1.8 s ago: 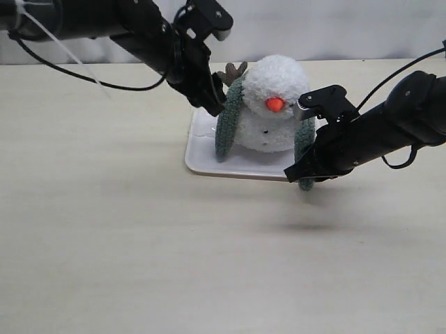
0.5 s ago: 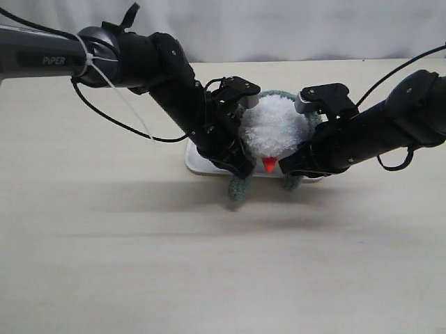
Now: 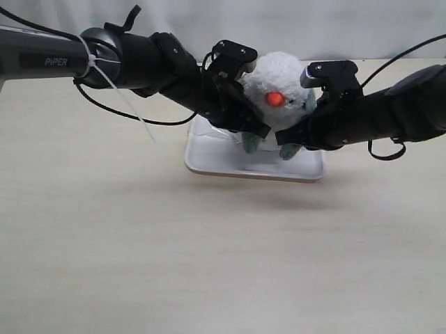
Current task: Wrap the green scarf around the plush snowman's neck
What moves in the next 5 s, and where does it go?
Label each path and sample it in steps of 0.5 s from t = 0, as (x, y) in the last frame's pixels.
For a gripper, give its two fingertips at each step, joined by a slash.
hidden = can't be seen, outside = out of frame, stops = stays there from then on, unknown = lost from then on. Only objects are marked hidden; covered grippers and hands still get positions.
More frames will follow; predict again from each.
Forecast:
green scarf: (275, 115) (268, 124) (266, 131) (265, 133) (269, 117) (270, 112) (269, 107) stops
white plush snowman: (273, 100) (270, 108) (269, 112) (269, 114) (271, 100) (272, 95) (271, 92) (271, 91) (271, 91) (271, 91) (269, 94)
robot's left gripper: (258, 126)/(258, 127) (263, 136)/(264, 137) (249, 140)/(265, 157) (228, 161)/(245, 179) (245, 116)/(264, 133) (238, 112)/(255, 131) (217, 122)/(233, 141) (194, 126)/(206, 139) (199, 62)/(199, 62) (152, 15)/(152, 15) (117, 49)/(117, 49)
robot's right gripper: (291, 137)/(293, 137) (255, 156)/(261, 154) (242, 163)/(264, 155) (256, 185)/(287, 179) (253, 136)/(286, 130) (266, 142)/(301, 136) (281, 161)/(318, 155) (300, 156)/(322, 151) (324, 80)/(327, 79) (323, 24)/(326, 24) (276, 31)/(279, 31)

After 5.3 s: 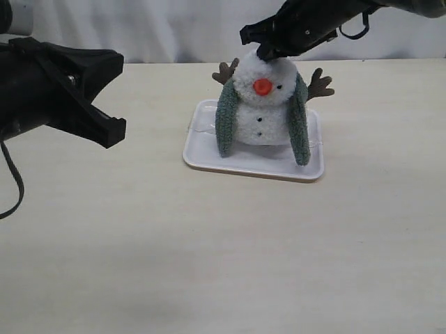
white plush snowman: (265, 99) (272, 108) (272, 104) (272, 99) (271, 93) stops
robot's left gripper: (117, 61)/(117, 61) (117, 69)/(117, 69) (117, 68)/(117, 68) (115, 72)/(115, 72) outside outside outside outside outside outside outside
robot's right gripper: (259, 59)/(261, 59) (274, 82)/(276, 82) (271, 82)/(273, 81) (300, 16)/(303, 15) outside outside outside stops

